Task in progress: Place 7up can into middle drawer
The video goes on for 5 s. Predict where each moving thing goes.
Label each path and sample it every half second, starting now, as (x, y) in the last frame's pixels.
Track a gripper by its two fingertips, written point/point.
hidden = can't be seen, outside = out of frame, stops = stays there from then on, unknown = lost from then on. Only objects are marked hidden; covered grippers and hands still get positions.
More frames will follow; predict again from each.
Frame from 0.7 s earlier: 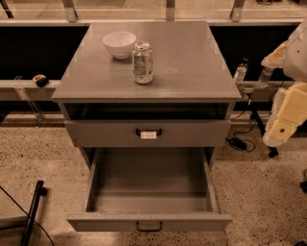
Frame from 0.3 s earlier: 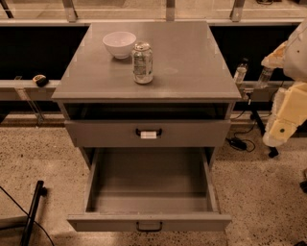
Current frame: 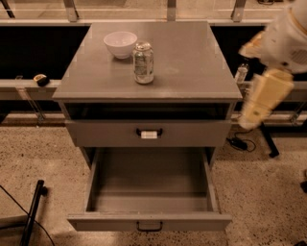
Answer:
silver and green 7up can: (142, 63) (142, 63) (142, 63) (142, 63) (142, 63) (141, 66) (139, 70) (152, 89) (165, 104) (178, 121) (191, 146)
robot gripper with yellow fingers: (245, 125)/(241, 51) (195, 99)/(194, 37) (162, 84)/(167, 33) (141, 76)/(151, 37) (130, 68)/(138, 47) (131, 71)/(137, 49) (132, 74)/(136, 52) (146, 94)/(148, 70) (158, 110)/(161, 86) (171, 127)/(174, 105) (185, 152)/(189, 131)

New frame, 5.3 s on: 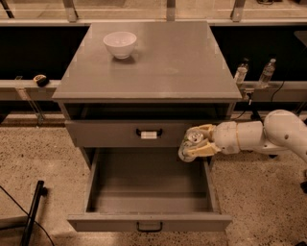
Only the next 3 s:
silver and green 7up can: (191, 146) (181, 163) (171, 179) (164, 187) (160, 189) (160, 191) (161, 192)
robot gripper with yellow fingers: (185, 153)/(189, 131) (174, 170)/(177, 149) (164, 187)/(167, 166) (157, 194)/(161, 175) (153, 193)/(157, 177) (153, 198)/(162, 171) (153, 204)/(167, 166)

